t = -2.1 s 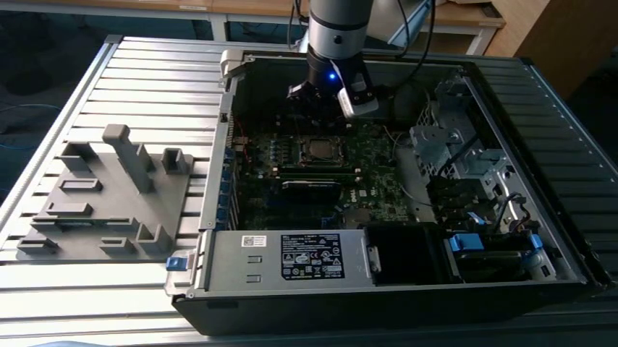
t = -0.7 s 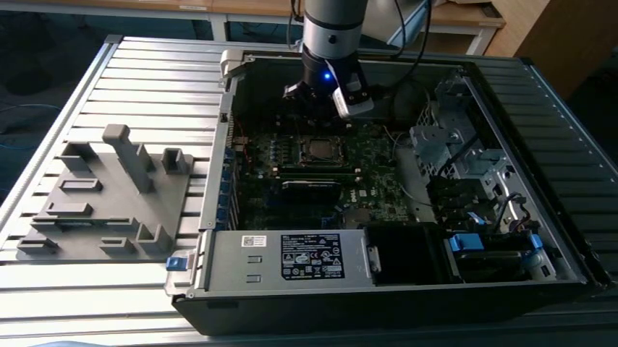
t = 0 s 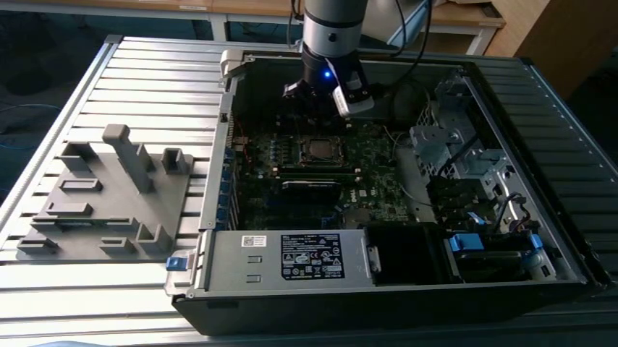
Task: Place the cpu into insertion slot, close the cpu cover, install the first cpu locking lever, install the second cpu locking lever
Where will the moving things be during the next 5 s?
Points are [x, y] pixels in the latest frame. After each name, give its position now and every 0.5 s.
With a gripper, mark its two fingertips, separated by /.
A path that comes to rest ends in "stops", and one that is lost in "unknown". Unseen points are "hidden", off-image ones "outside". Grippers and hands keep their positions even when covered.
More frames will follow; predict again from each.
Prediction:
gripper: [320, 135]/[320, 135] [320, 133]/[320, 133] [320, 133]/[320, 133] [319, 133]/[318, 133] [316, 133]/[315, 133] [313, 133]/[313, 133] [313, 133]/[313, 133] [313, 132]/[313, 132] [313, 132]/[313, 132] [309, 132]/[309, 132] [304, 132]/[304, 132]

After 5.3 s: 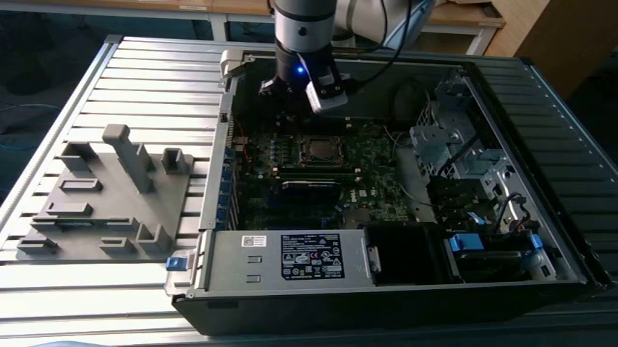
gripper: [301, 132]/[301, 132] [297, 132]/[296, 132] [296, 132]/[296, 132] [296, 129]/[296, 129] [296, 128]/[295, 128] [294, 129]/[294, 128] stops

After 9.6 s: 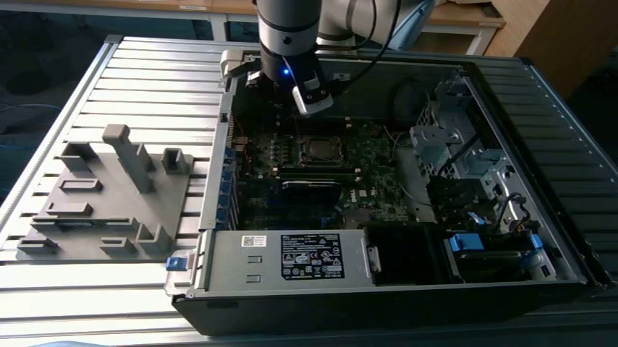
metal cpu locking lever: [295, 123] [296, 123] [297, 122] [300, 121] [304, 121] [313, 126] stops
gripper: [288, 117]/[288, 117] [288, 117]/[288, 117] [292, 117]/[291, 117] [296, 117]/[296, 117] [301, 117]/[301, 117] [306, 117]/[305, 117] stops

